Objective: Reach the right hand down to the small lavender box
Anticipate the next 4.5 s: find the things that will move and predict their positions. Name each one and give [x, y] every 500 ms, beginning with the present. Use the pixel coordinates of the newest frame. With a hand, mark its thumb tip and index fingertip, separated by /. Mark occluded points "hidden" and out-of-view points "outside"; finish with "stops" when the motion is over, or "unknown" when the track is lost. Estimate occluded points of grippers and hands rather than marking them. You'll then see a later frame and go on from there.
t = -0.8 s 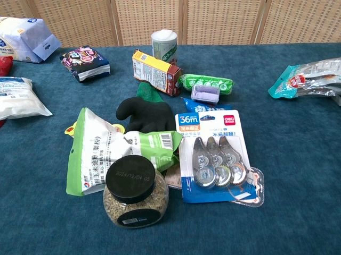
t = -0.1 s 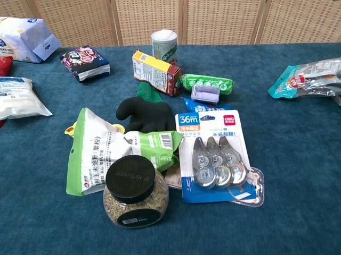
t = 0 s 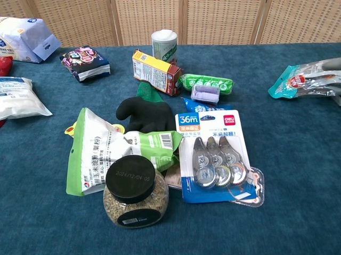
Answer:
small lavender box: [205, 94] [205, 94] [205, 94] [201, 93] [200, 92] [201, 92] [202, 92] [202, 92] [202, 92] [181, 90]
five-fingered robot hand: [323, 66]/[340, 11] [268, 62]/[266, 5] [251, 100]/[231, 48] [233, 122]/[205, 77] [235, 108]/[211, 68] [233, 88]/[213, 47] [220, 78]/[202, 35] [213, 84]/[198, 44] [215, 95]/[200, 54] [200, 96]/[196, 70]

